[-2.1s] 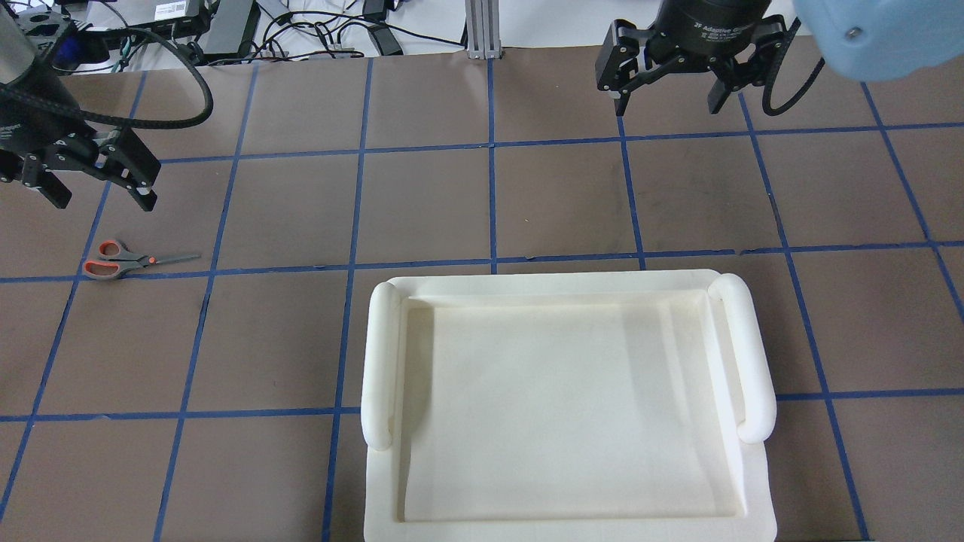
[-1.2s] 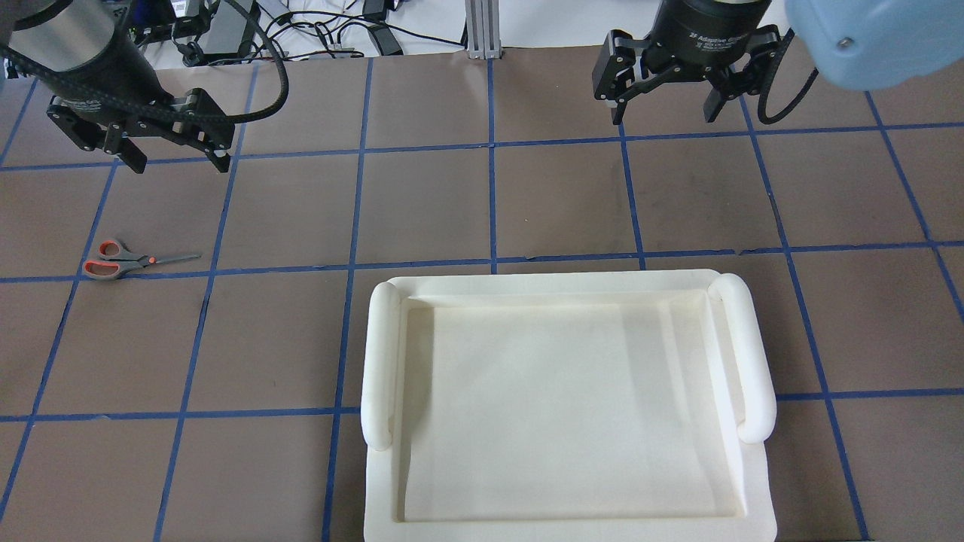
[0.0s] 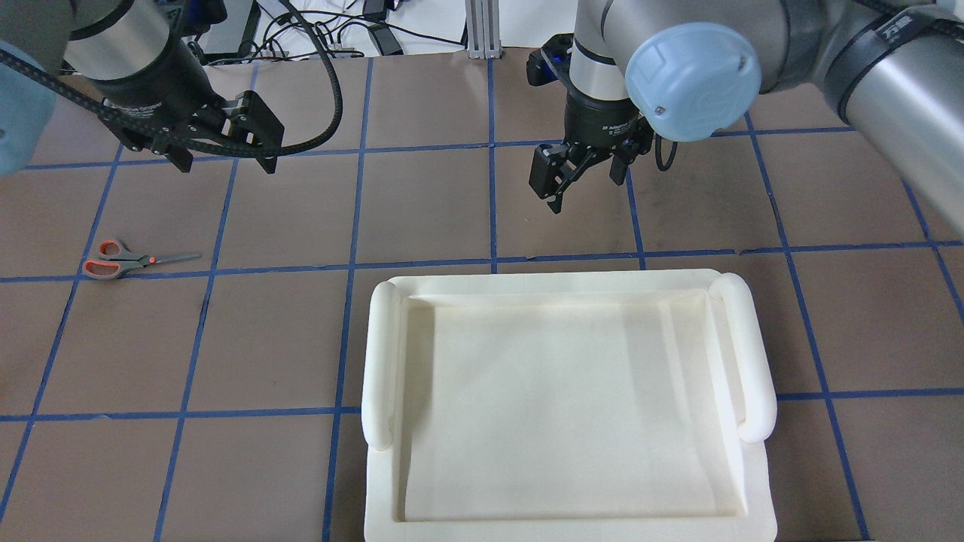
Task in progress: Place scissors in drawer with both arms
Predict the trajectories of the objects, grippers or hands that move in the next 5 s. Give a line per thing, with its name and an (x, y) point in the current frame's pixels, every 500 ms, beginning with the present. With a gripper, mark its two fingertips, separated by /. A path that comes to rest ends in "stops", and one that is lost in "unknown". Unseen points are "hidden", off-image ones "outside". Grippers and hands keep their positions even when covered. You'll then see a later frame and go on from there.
wooden drawer with white handle: hidden hidden hidden hidden hidden hidden hidden (539, 351) (537, 339) (534, 323) (535, 309)
robot's left gripper: (190, 167)/(266, 168) (66, 181)/(122, 200) (59, 216)/(87, 250) (104, 215)/(108, 252) (129, 224)/(118, 262) (138, 242)/(127, 280) (135, 250)/(126, 283) (136, 246)/(129, 275) (143, 248)/(137, 276) (145, 250)/(139, 276) (143, 256)/(139, 271)
robot's right gripper: (556, 209)/(613, 183) (521, 255)/(568, 221) (511, 264)/(545, 223) (535, 273)/(542, 226) (545, 277)/(539, 230) (546, 281)/(540, 236) (549, 285)/(543, 242) (549, 283)/(543, 249) (546, 270)/(542, 241) (540, 244)/(536, 215) (541, 221)/(538, 193)

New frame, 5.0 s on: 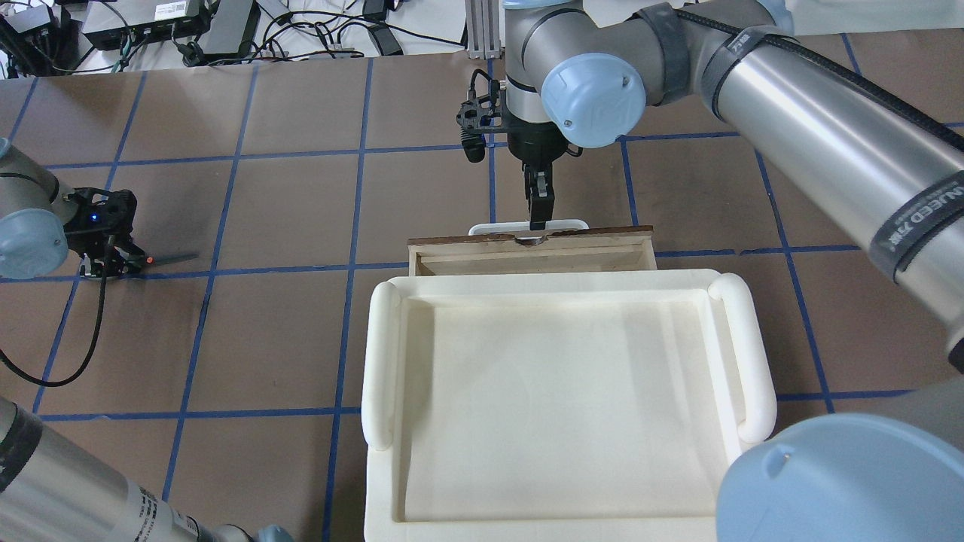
orange-handled scissors: (131, 260) (123, 253) (110, 233) (106, 206) (111, 196) (116, 196) (118, 197) (125, 197) (142, 197) (152, 197) (153, 197)
wooden drawer with white handle: (535, 309) (536, 301) (536, 301) (536, 301) (536, 301) (536, 301) (536, 301) (536, 300) (535, 298) (534, 290) (533, 278)
robot's left gripper: (143, 256)/(139, 271) (136, 249)/(132, 264) (117, 223)/(112, 239) (120, 202)/(113, 219) (123, 192)/(112, 211) (133, 191)/(119, 211) (132, 194)/(118, 214) (141, 195)/(127, 216) (162, 195)/(148, 215) stops
robot's right gripper: (541, 221)/(537, 193) (543, 207)/(540, 180) (540, 197)/(536, 171) (546, 205)/(542, 180) (547, 216)/(543, 192) (547, 218)/(543, 194) (548, 214)/(543, 190) (548, 220)/(544, 196) (547, 224)/(543, 201) (544, 213)/(540, 192) (542, 197)/(538, 178)

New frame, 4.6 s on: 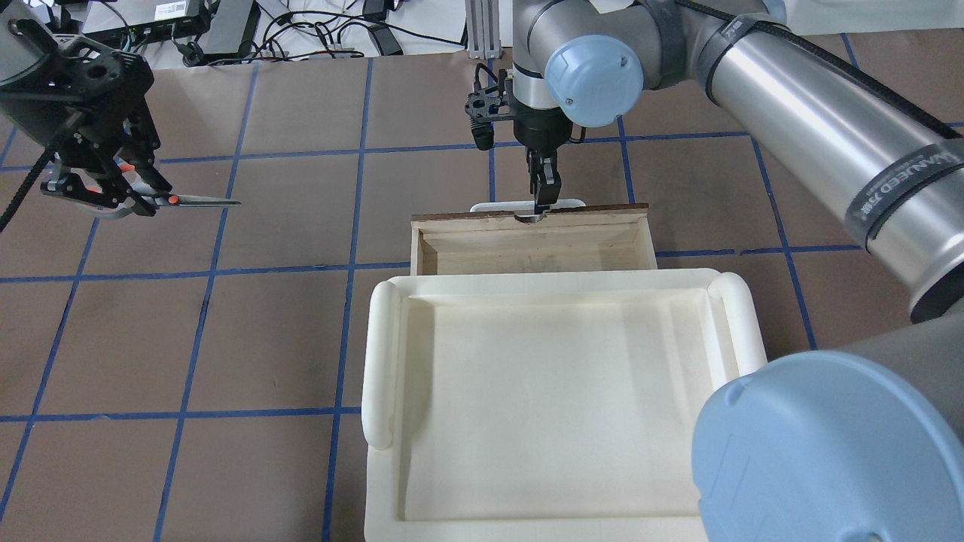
orange-handled scissors: (152, 197) (153, 197) (155, 196) (161, 194) (205, 189) (282, 191) (365, 195) (418, 206) (454, 214) (483, 223) (503, 240)
wooden drawer with white handle: (533, 288) (533, 277) (533, 266) stops
robot's left gripper: (166, 194)/(153, 215) (167, 194)/(154, 214) (167, 193)/(154, 214) (172, 192)/(160, 213) (215, 185)/(204, 205) (284, 188)/(277, 209) (366, 190)/(365, 210) (420, 201)/(422, 221) (452, 210)/(456, 230) (487, 216)/(491, 236) (505, 233)/(509, 252)
robot's right gripper: (543, 211)/(539, 191) (543, 195)/(539, 175) (545, 187)/(541, 168) (542, 181)/(539, 161) (548, 153)/(547, 106) (573, 131)/(594, 74) (575, 136)/(636, 96) (591, 119)/(672, 103) (626, 99)/(711, 95) (628, 100)/(714, 101) (626, 102)/(712, 104)

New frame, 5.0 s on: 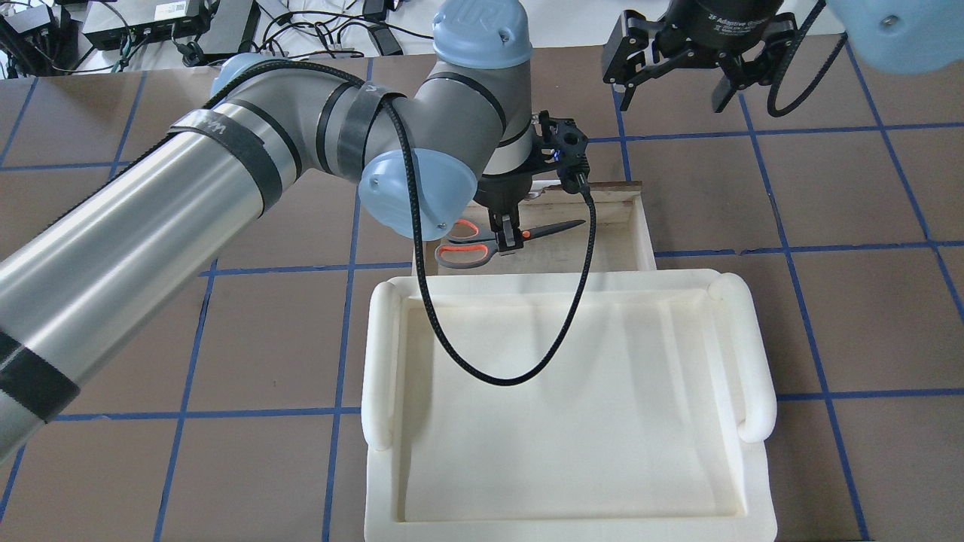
orange-handled scissors: (503, 239) (509, 249) (515, 257) stops
robot's left gripper: (504, 233)/(508, 251) (512, 245)/(516, 263) (515, 253)/(518, 271) (514, 252)/(518, 273) (502, 234)/(512, 274) (443, 192)/(461, 234) (330, 181)/(363, 216) (216, 178)/(282, 195) (167, 135)/(252, 142) (168, 137)/(253, 141) (175, 141)/(259, 140)
robot's right gripper: (626, 102)/(712, 104) (628, 95)/(715, 96) (629, 82)/(715, 84) (635, 81)/(723, 81) (633, 81)/(721, 81) stops

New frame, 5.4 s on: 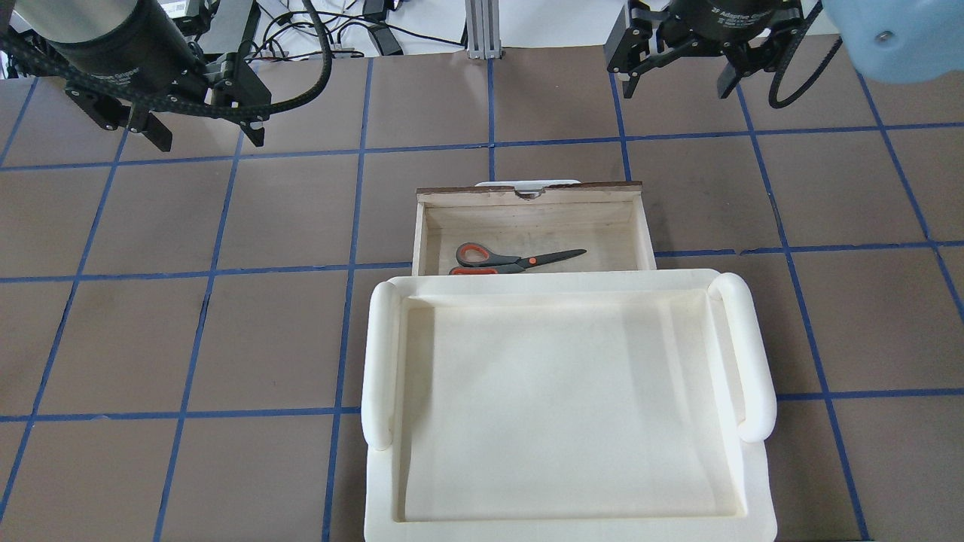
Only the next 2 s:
robot's left gripper: (175, 146)/(259, 140) (179, 159)/(262, 148) (180, 173)/(262, 162) stops

